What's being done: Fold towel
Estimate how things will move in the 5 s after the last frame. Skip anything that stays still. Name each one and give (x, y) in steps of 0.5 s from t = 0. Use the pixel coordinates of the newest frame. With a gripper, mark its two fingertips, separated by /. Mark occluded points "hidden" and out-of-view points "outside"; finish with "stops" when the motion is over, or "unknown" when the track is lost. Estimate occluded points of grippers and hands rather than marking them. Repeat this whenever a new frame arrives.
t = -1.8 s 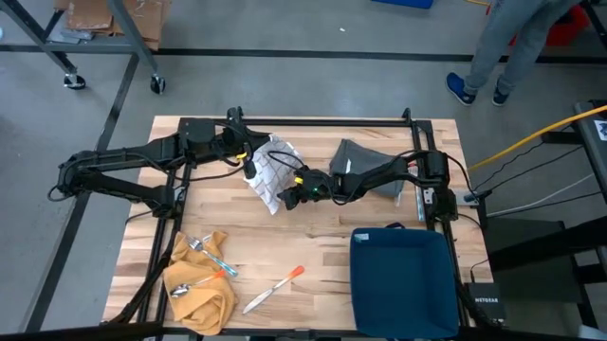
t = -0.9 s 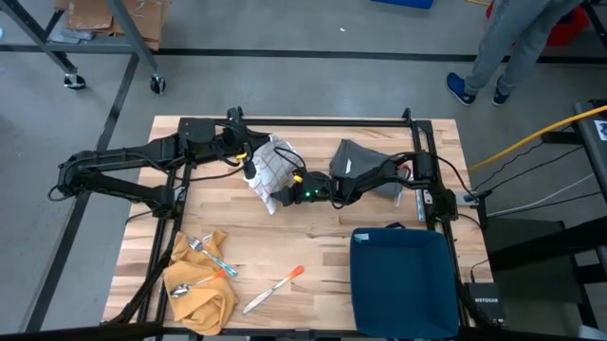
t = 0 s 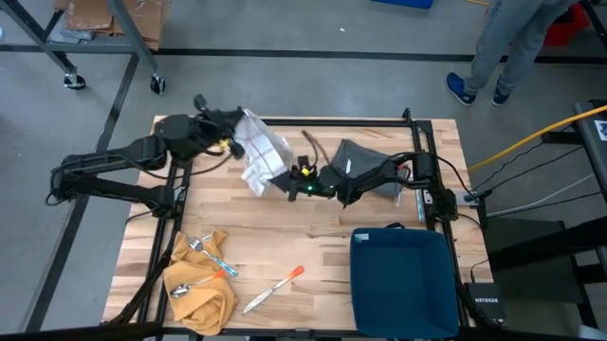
white checkered towel: (264, 152) (254, 147) (265, 135) (267, 119) (263, 98) (259, 78) (260, 72) (261, 71) (254, 82) (248, 93) (258, 102)
robot's left gripper: (247, 110)/(247, 110) (217, 104)/(218, 104) (212, 95)/(213, 96) (174, 59)/(174, 59) (164, 29)/(164, 29) outside outside outside outside (133, 1)/(134, 1) (175, 12)/(175, 12)
robot's right gripper: (265, 175)/(265, 175) (280, 129)/(280, 128) (293, 82)/(293, 82) (306, 39)/(306, 39) (300, 5)/(300, 5) outside outside outside (325, 3)/(325, 3) (324, 7)/(324, 7) (306, 12)/(306, 12)

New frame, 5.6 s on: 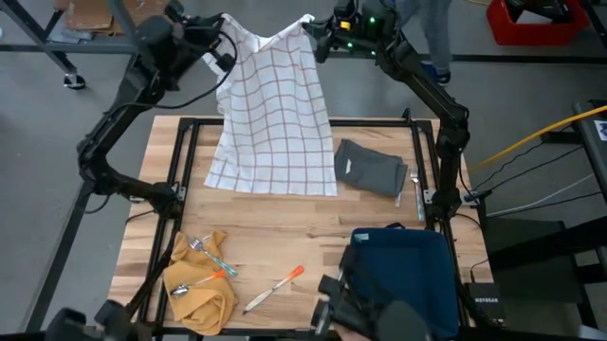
white checkered towel: (271, 114) (270, 126) (269, 147) (266, 163) (262, 173) (260, 182) (264, 178) (263, 180) (262, 184) stops
robot's left gripper: (221, 14)/(222, 14) (218, 46)/(219, 47) (210, 96)/(210, 96) (205, 138)/(205, 138) (208, 163)/(208, 163) (209, 162)/(209, 162) (209, 160)/(209, 161) (199, 176)/(199, 176) (204, 196)/(204, 196) (193, 186)/(193, 186) (191, 165)/(191, 166)
robot's right gripper: (303, 23)/(303, 23) (309, 69)/(309, 69) (311, 117)/(311, 117) (324, 162)/(324, 162) (323, 188)/(323, 188) (306, 174)/(306, 174) (310, 140)/(310, 140) (328, 149)/(328, 149) (330, 164)/(330, 164) (331, 170)/(331, 170) (331, 170)/(331, 170)

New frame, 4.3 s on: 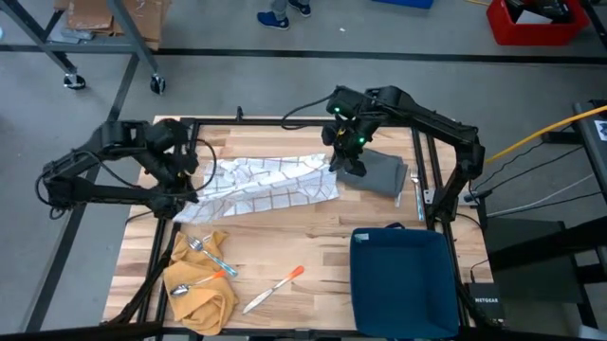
white checkered towel: (261, 186) (260, 185) (260, 185) (267, 190) (269, 190) (270, 191) (272, 191) (273, 192) (276, 193) (276, 192) (273, 176)
robot's left gripper: (196, 203)/(196, 203) (188, 159)/(188, 159) (197, 174)/(197, 175) (217, 183)/(218, 186) (232, 195)/(234, 202) (232, 206)/(236, 212) (234, 213)/(239, 219) (243, 218)/(246, 224) (243, 224)/(243, 224) (245, 222)/(245, 222) (223, 172)/(223, 172)
robot's right gripper: (331, 171)/(331, 170) (331, 170)/(331, 170) (332, 171)/(332, 170) (332, 170)/(332, 170) (332, 170)/(332, 170) (332, 170)/(332, 170) (332, 170)/(332, 170) (332, 170)/(332, 170) (333, 166)/(333, 166) (332, 163)/(332, 163) (323, 134)/(323, 134)

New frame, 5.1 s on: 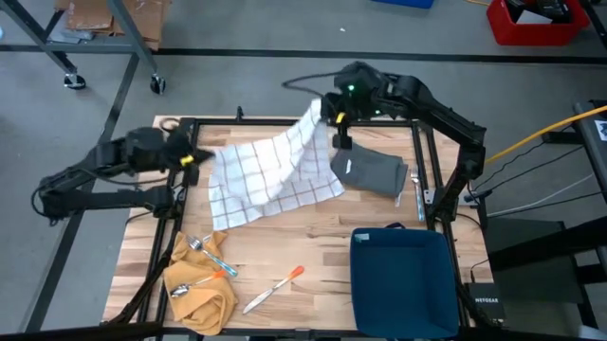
white checkered towel: (272, 172) (270, 140) (268, 127) (268, 138) (270, 156) (271, 173) (271, 178) (271, 182) stops
robot's left gripper: (218, 156)/(218, 156) (186, 98)/(186, 98) (165, 84)/(165, 84) (168, 95)/(168, 95) (187, 131)/(187, 131) (180, 160)/(180, 160) (180, 191)/(180, 191) (180, 203)/(180, 203) (190, 194)/(190, 194) (189, 175)/(189, 175) (196, 173)/(196, 173)
robot's right gripper: (320, 121)/(320, 120) (322, 63)/(322, 63) (331, 56)/(331, 56) (339, 79)/(339, 79) (349, 126)/(350, 125) (340, 151)/(340, 151) (337, 175)/(337, 174) (348, 204)/(348, 203) (346, 194)/(346, 194) (337, 155)/(337, 155) (337, 155)/(337, 155)

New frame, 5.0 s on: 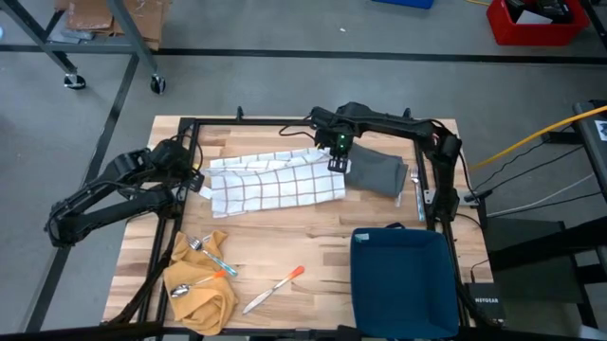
white checkered towel: (276, 182) (276, 181) (276, 181) (276, 181) (276, 181) (276, 180) (275, 184) (273, 189) (272, 193) stops
robot's left gripper: (196, 173)/(196, 173) (203, 160)/(203, 160) (202, 161)/(208, 164) (221, 182)/(224, 184) (224, 168)/(227, 171) (224, 168)/(229, 171) (228, 193)/(231, 197) (234, 219)/(236, 222) (253, 225)/(254, 229) (256, 210)/(257, 214) (250, 204)/(251, 208)
robot's right gripper: (337, 155)/(337, 155) (340, 145)/(340, 144) (339, 150)/(340, 140) (329, 173)/(330, 164) (316, 187)/(317, 178) (316, 198)/(319, 189) (310, 189)/(313, 181) (307, 172)/(312, 165) (304, 178)/(309, 171) (323, 194)/(327, 187) (316, 209)/(320, 204)

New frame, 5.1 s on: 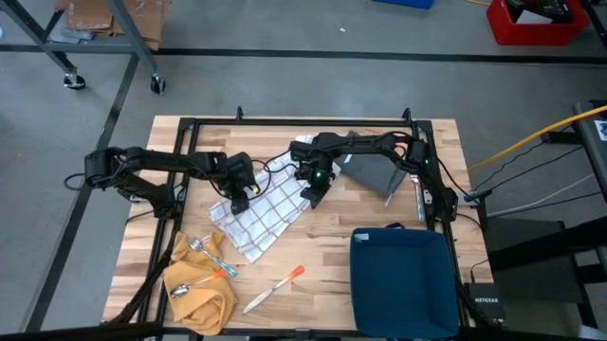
white checkered towel: (271, 197) (271, 191) (271, 190) (271, 189) (271, 189) (278, 190) (285, 190) stops
robot's left gripper: (247, 200)/(248, 205) (239, 204)/(240, 208) (252, 218)/(252, 223) (256, 205)/(257, 210) (241, 202)/(243, 206) (241, 218)/(242, 222) (263, 226)/(263, 231) (266, 227)/(264, 233) (265, 231)/(262, 236) (272, 216)/(270, 224) (272, 220)/(267, 234)
robot's right gripper: (313, 209)/(317, 204) (316, 179)/(321, 172) (301, 172)/(306, 164) (298, 177)/(302, 169) (281, 204)/(284, 195) (292, 213)/(294, 204) (312, 202)/(313, 193) (311, 205)/(312, 196) (322, 222)/(322, 213) (320, 226)/(320, 216) (323, 233)/(320, 223)

